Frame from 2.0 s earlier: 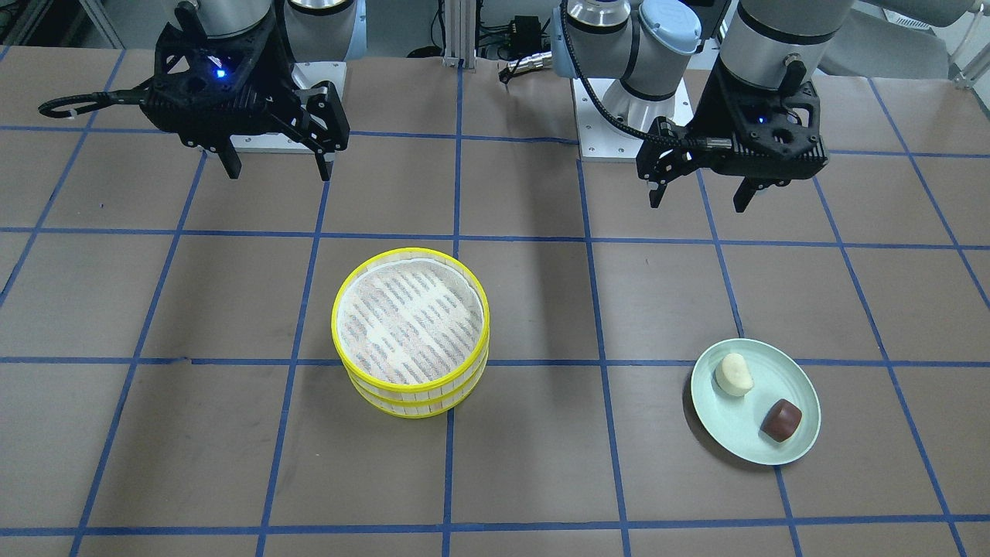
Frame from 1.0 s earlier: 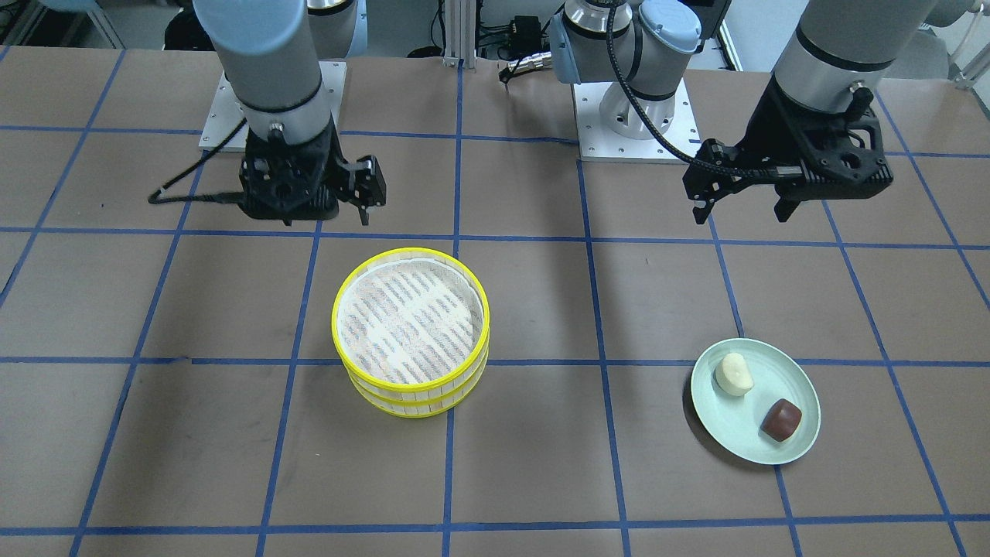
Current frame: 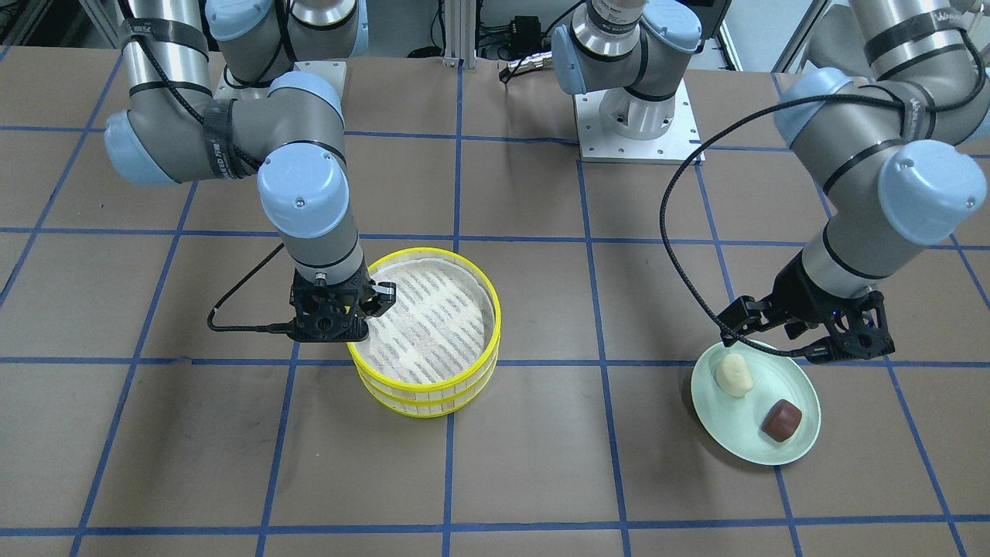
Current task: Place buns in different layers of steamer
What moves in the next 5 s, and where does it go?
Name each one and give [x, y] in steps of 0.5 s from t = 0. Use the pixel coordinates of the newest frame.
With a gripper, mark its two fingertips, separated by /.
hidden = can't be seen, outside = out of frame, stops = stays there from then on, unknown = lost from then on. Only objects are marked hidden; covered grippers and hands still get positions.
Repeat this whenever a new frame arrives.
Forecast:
yellow-rimmed steamer layer: [425, 325] [339, 308] [255, 290] [203, 280] [157, 270] [165, 267] [170, 265] [170, 266] [170, 268] [233, 285] [304, 304]
white bun: [733, 373] [733, 373] [734, 373] [741, 376] [743, 379] [670, 384] [594, 375] [512, 346] [431, 316] [432, 321] [445, 330]
robot's left gripper: [785, 333]/[726, 340] [781, 364]/[729, 374] [768, 371]/[720, 382] [749, 374]/[717, 384] [747, 386]/[739, 389] [712, 395]/[706, 397] [558, 366]/[554, 368] [441, 322]/[436, 323] [429, 309]/[405, 312] [446, 305]/[391, 311] [513, 330]/[455, 337]
robot's right gripper: [367, 319]/[345, 320] [323, 296]/[317, 296] [173, 289]/[166, 289] [77, 290]/[69, 291] [71, 277]/[63, 278] [78, 267]/[71, 268] [85, 267]/[77, 268] [83, 266]/[75, 267] [84, 269]/[76, 270] [116, 281]/[109, 282] [192, 302]/[185, 302]

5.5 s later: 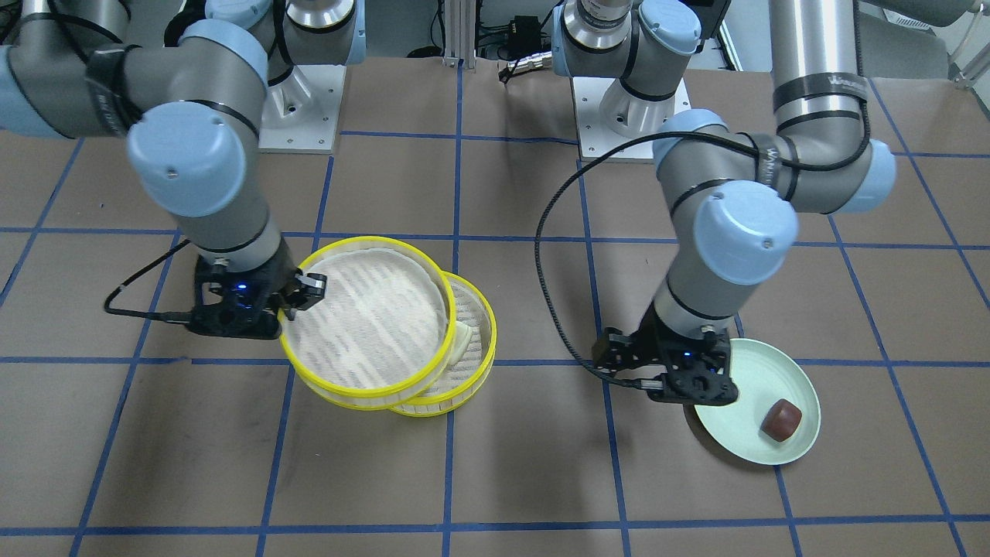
yellow-rimmed steamer layer: [370, 322] [392, 322] [414, 322] stops
brown bun: [781, 419] [781, 419] [781, 419] [781, 421] [782, 423] [786, 425] [753, 417] [690, 397] [555, 352] [480, 330] [414, 312]
robot's left gripper: [669, 381]/[606, 377] [766, 402]/[702, 384] [807, 411]/[747, 384] [823, 426]/[766, 397] [806, 435]/[758, 408] [789, 428]/[776, 421] [789, 423]/[780, 420] [700, 404]/[694, 403] [558, 350]/[552, 350] [448, 298]/[441, 299] [436, 279]/[395, 283]
robot's right gripper: [292, 312]/[285, 312] [352, 316]/[346, 315] [355, 317]/[350, 317] [355, 320]/[349, 320] [349, 329]/[343, 329] [343, 326]/[337, 326] [344, 325]/[338, 325] [351, 322]/[345, 322] [352, 309]/[321, 308] [331, 229]/[252, 227] [250, 216]/[164, 214]

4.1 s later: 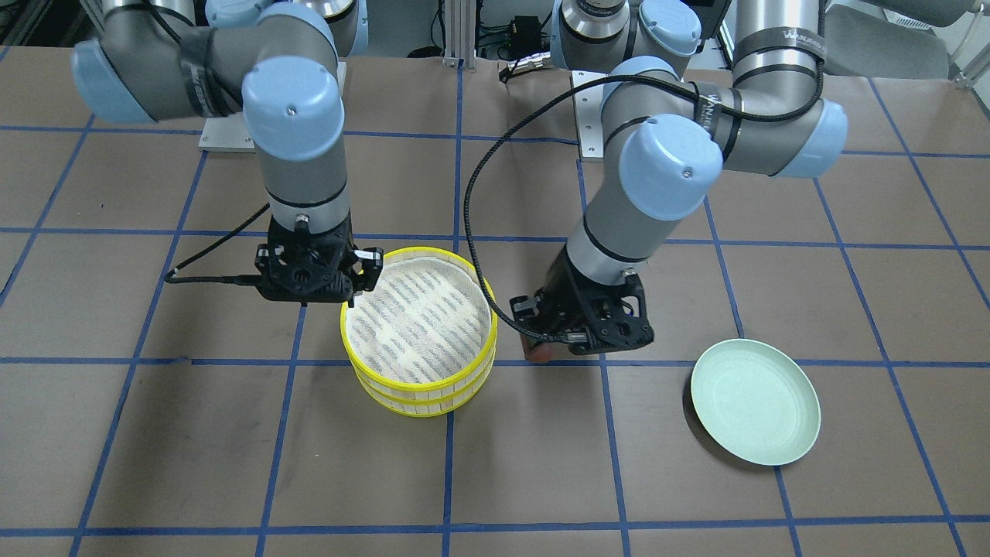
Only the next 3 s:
brown bun: [538, 347] [472, 328] [406, 310] [371, 300] stops
robot's left gripper: [541, 342]/[536, 343] [440, 294]/[432, 295] [440, 277]/[392, 282] [456, 276]/[394, 280] [564, 296]/[496, 291] [692, 269]/[617, 261] [727, 229]/[651, 218]
robot's right gripper: [349, 300]/[313, 300] [323, 224]/[242, 223] [248, 215]/[162, 213] [246, 210]/[159, 207] [248, 210]/[161, 207] stops

